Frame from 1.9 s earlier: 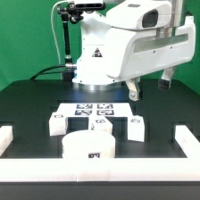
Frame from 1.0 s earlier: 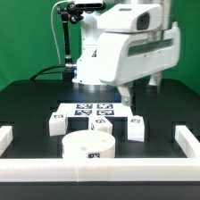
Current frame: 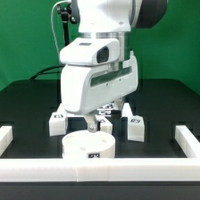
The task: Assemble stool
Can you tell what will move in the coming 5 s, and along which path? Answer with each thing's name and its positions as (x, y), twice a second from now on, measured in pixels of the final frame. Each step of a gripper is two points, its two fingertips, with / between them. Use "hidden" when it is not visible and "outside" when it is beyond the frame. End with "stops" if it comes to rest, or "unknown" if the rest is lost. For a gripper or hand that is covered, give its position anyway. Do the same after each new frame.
round white stool seat: (89, 147) (89, 147) (90, 147) (90, 147) (90, 147) (90, 148) (87, 149) (87, 150) (111, 150) (135, 150) (156, 151)
gripper: (97, 128)/(115, 118) (95, 132)/(113, 122) (88, 143)/(108, 133) (89, 145)/(109, 135) (88, 145)/(108, 135) (88, 152)/(107, 141) (97, 149)/(104, 144) (100, 145)/(101, 145) (102, 145)/(103, 144) (131, 144)/(132, 144) (162, 144)/(163, 143)

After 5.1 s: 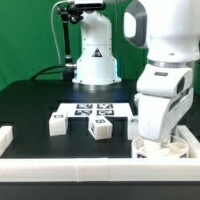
gripper: (166, 144)/(167, 143) (168, 144)/(169, 143) (165, 146)/(172, 139) (161, 121)/(175, 112) (127, 116)/(146, 110) (124, 118)/(147, 112) (116, 126)/(147, 122) (113, 127)/(145, 127) (116, 126)/(148, 126) (115, 123)/(146, 123) (117, 120)/(148, 121)

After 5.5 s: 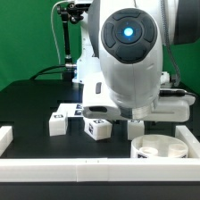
white tagged stool leg: (136, 127) (136, 127) (136, 125) (138, 121) (139, 116) (138, 104) (140, 113) (139, 103) (140, 103) (146, 105) (157, 104)
gripper: (120, 123)/(150, 123) (122, 125)/(153, 126) (124, 133)/(154, 134) (129, 134)/(145, 134) (130, 131)/(145, 130) (130, 108)/(146, 107) (130, 119)/(146, 118) (128, 107)/(145, 106) (129, 106)/(148, 105) (135, 101)/(154, 100) (147, 99)/(165, 97)

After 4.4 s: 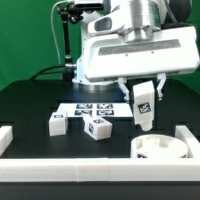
white tagged stool leg: (144, 105) (155, 103) (165, 105) (174, 108) (183, 113) (181, 119) (183, 121) (182, 123) (181, 125) (182, 127) (184, 128)
gripper: (133, 103)/(152, 102) (146, 99)/(165, 97) (158, 100)/(178, 99) (167, 102)/(185, 101) (176, 107)/(194, 107) (174, 114)/(191, 114) (177, 115)/(194, 115) (176, 117)/(193, 117) (174, 120)/(191, 120) (178, 121)/(194, 121) (171, 119)/outside

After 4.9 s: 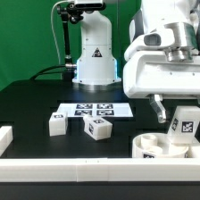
gripper: (170, 121)/(198, 121) (176, 106)/outside (174, 104)/outside (180, 109)/outside (183, 110)/outside (180, 113)/outside (179, 114)/(192, 108) (188, 115)/(182, 109) (190, 121)/(177, 113) (187, 119)/(180, 115) (186, 119)/(181, 115)

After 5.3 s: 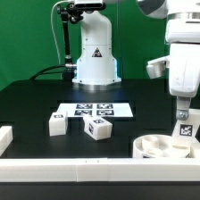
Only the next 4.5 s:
white tagged stool leg: (186, 131) (182, 131) (183, 132) (182, 132) (181, 132) (180, 132) (179, 131) (179, 130) (177, 130) (176, 131)
gripper: (183, 119)/(183, 115) (175, 118)/(184, 116) (173, 118)/(189, 117) (172, 118)/(191, 117) (173, 119)/(194, 120) (174, 119)/(193, 120) (176, 118)/(191, 121) (182, 118)/(190, 121) (184, 118)/(186, 122) (183, 114)/(189, 121)

